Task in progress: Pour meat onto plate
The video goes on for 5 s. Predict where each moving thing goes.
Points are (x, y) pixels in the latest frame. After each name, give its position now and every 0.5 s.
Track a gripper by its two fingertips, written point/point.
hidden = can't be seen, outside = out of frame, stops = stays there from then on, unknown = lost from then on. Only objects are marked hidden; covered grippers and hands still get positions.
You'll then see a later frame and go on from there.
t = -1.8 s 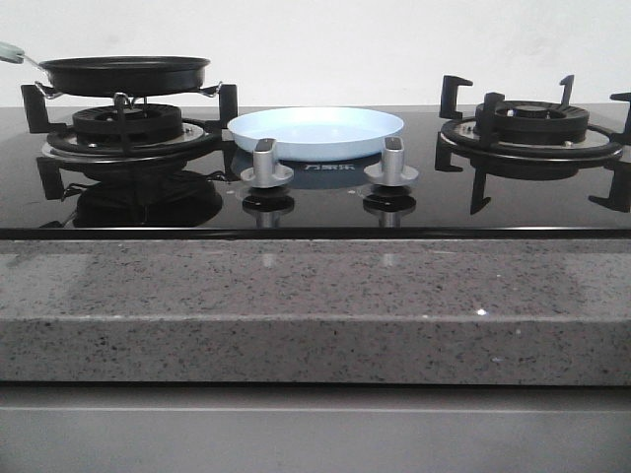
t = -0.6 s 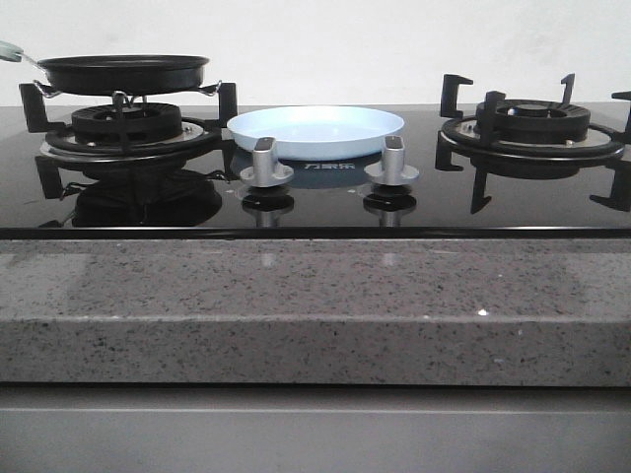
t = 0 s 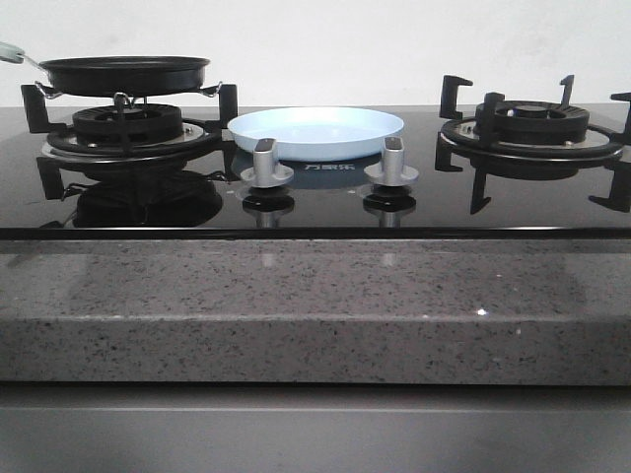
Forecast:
light blue plate: (315, 133) (315, 133) (315, 133) (315, 133) (315, 133) (315, 133) (319, 138) (319, 131) (315, 100) (310, 59) (316, 148)
robot's right gripper: outside outside outside outside/(540, 7) (400, 42)/(433, 47) (375, 103)/(403, 105) (381, 123)/(392, 124) (382, 120)/(385, 121) (386, 31)/(389, 32) (401, 29)/(404, 30) (405, 103)/(408, 103)

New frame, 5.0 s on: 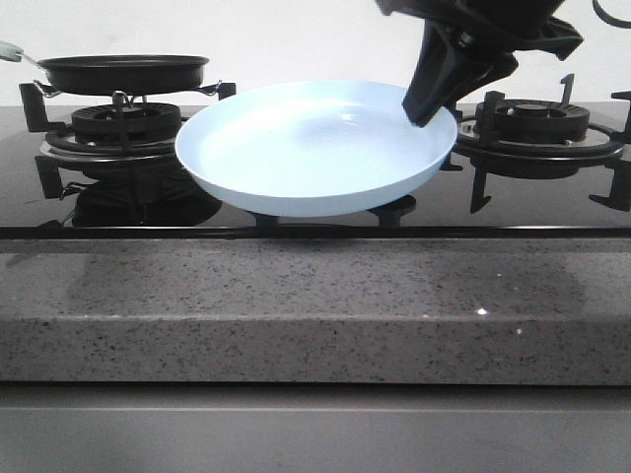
black frying pan: (120, 75) (120, 75) (120, 75) (120, 75) (120, 75) (115, 58) (110, 41) (148, 25) (210, 9) (259, 9) (270, 16)
brown meat slices: hidden hidden hidden hidden hidden hidden (110, 33) (153, 27) (221, 17) (268, 32) (292, 102)

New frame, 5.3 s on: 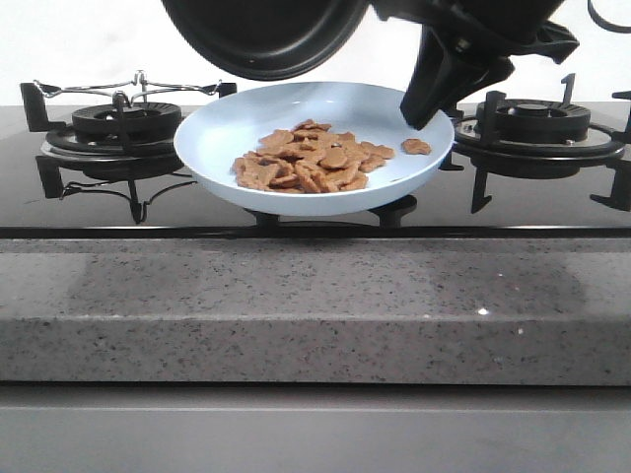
light blue plate: (314, 149) (314, 149) (314, 149) (314, 149) (314, 149) (314, 149) (314, 149) (314, 149) (315, 149) (319, 141) (351, 59)
black frying pan: (262, 8) (193, 8) (123, 8) (90, 32) (112, 71) (122, 75) stops
brown meat slices: (312, 160) (312, 160) (312, 160) (312, 160) (312, 160) (312, 160) (312, 160) (312, 160) (312, 161) (317, 152) (348, 65)
robot's right gripper: (404, 105)/(407, 105) (404, 105)/(407, 105) (404, 105)/(407, 105) (404, 105)/(407, 105) (404, 105)/(407, 105) (404, 105)/(407, 105) (404, 105)/(407, 105) (404, 105)/(407, 105) (404, 105)/(407, 105) (405, 103)/(408, 104) (438, 27)/(441, 28)

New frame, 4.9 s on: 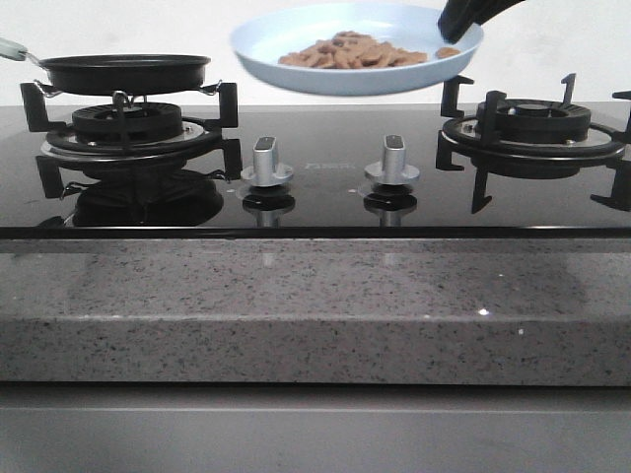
light blue plate: (357, 49) (337, 92) (332, 138) stops
brown meat slices: (353, 55) (333, 99) (327, 141) stops
robot's right gripper: (441, 23)/(444, 24) (408, 76)/(410, 77) (393, 108)/(413, 114) (412, 33)/(447, 45) outside outside outside outside stops

